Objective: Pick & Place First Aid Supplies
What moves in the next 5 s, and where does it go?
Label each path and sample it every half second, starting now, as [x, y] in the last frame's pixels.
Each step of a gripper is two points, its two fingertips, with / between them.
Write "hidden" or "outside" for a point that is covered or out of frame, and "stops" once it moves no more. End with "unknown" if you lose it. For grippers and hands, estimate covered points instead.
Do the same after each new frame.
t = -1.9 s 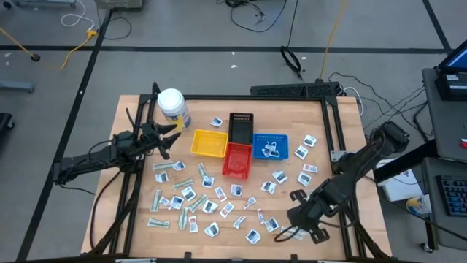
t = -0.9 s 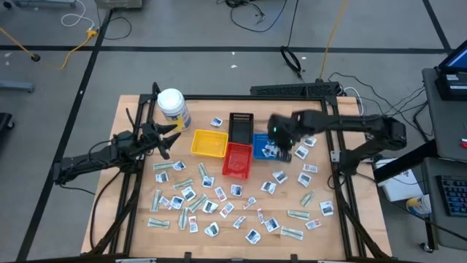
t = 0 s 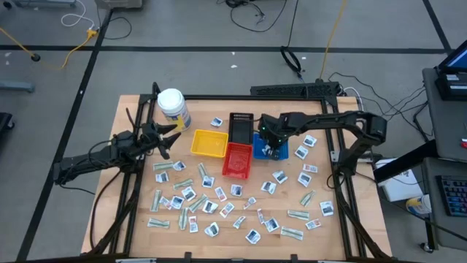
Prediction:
robot's right gripper: [270, 144]/[270, 144] [268, 144]/[269, 141] [270, 143]/[276, 139] [267, 148]/[273, 144] [262, 175]/[266, 169] [271, 206]/[273, 197] [278, 216]/[277, 206] [274, 220]/[272, 210] [277, 222]/[273, 212] [274, 224]/[271, 215] [272, 227]/[268, 219]

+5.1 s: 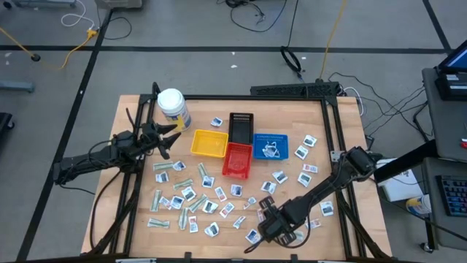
robot's right gripper: [273, 227]/[269, 220] [271, 221]/[271, 221] [272, 199]/[272, 199] [267, 173]/[267, 173] [269, 153]/[269, 153] [267, 142]/[267, 142] [262, 143]/[262, 141] [263, 142]/[265, 136] [264, 141]/[270, 138] [261, 157]/[267, 154] [262, 190]/[268, 186]

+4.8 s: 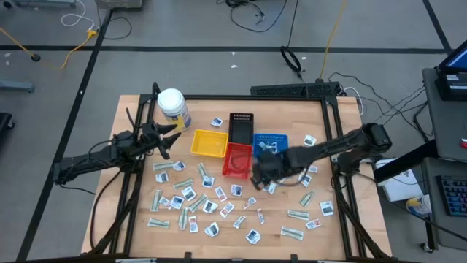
white and blue packet: [253, 237] [253, 237] hidden hidden hidden hidden hidden hidden hidden [260, 161] [263, 145]
robot's right gripper: [261, 176]/[267, 172] [266, 206]/[272, 202] [260, 220]/[266, 215] [250, 231]/[255, 226] [253, 239]/[258, 234] [257, 235]/[259, 233] [257, 232]/[257, 232] [260, 215]/[260, 215] [264, 201]/[264, 201] [270, 168]/[270, 168] [273, 141]/[273, 141]

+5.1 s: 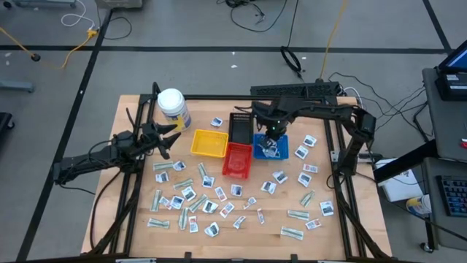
robot's left gripper: [178, 125]/[181, 132] [178, 125]/[181, 133] [177, 125]/[181, 132] [178, 125]/[181, 132] [177, 125]/[181, 132] [176, 123]/[180, 130] [180, 137]/[182, 144] [170, 148]/[175, 154] [174, 158]/[180, 164] [177, 165]/[183, 171] [180, 171]/[181, 172]
robot's right gripper: [274, 138]/[274, 138] [273, 142]/[273, 142] [270, 144]/[273, 141] [253, 139]/[257, 132] [223, 140]/[224, 131] [221, 145]/[222, 136] [224, 140]/[225, 131] [224, 123]/[227, 114] [229, 119]/[231, 109] [232, 116]/[235, 106] [232, 115]/[234, 105]

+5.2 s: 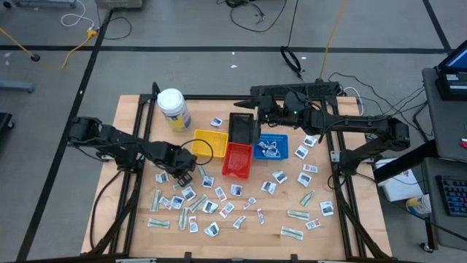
white and blue packet: hidden hidden [210, 142] [229, 132] [234, 128] [235, 129] [256, 137] hidden [262, 142] stops
robot's left gripper: [179, 172]/[179, 173] [189, 161]/[189, 161] [211, 141]/[211, 141] [235, 132]/[235, 132] [236, 129]/[236, 129] [236, 131]/[236, 131] [230, 126]/[232, 133] [231, 125]/[233, 133] [230, 125]/[232, 133] [219, 119]/[224, 125] [205, 120]/[211, 121]
robot's right gripper: [232, 114]/[234, 103] [232, 117]/[234, 106] [232, 123]/[233, 114] [233, 131]/[234, 121] [234, 131]/[234, 125] [235, 128]/[235, 128] [256, 135]/[256, 135] [269, 141]/[269, 141] [268, 146]/[269, 142] [260, 139]/[263, 130] [255, 131]/[258, 122]

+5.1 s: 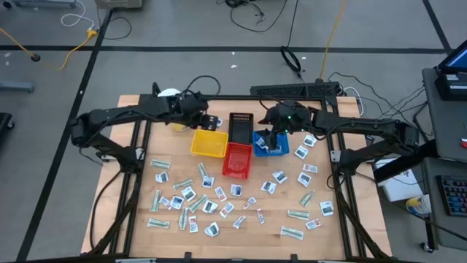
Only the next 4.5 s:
white and blue packet: [217, 122] [217, 122] [217, 122] [217, 122] [215, 122] hidden hidden hidden [241, 125] [242, 125]
robot's left gripper: [207, 122]/[213, 123] [213, 119]/[219, 119] [215, 116]/[221, 117] [213, 121]/[219, 122] [214, 122]/[215, 122] [215, 111]/[215, 111] [220, 111]/[220, 111] [235, 122]/[235, 122] [243, 122]/[243, 122] [243, 121]/[243, 121]
robot's right gripper: [255, 130]/[258, 122] [255, 131]/[257, 122] [255, 131]/[257, 122] [255, 131]/[257, 122] [255, 131]/[256, 121] [253, 129]/[255, 120] [248, 123]/[251, 114] [246, 124]/[248, 116] [244, 130]/[246, 121] [242, 130]/[244, 122]

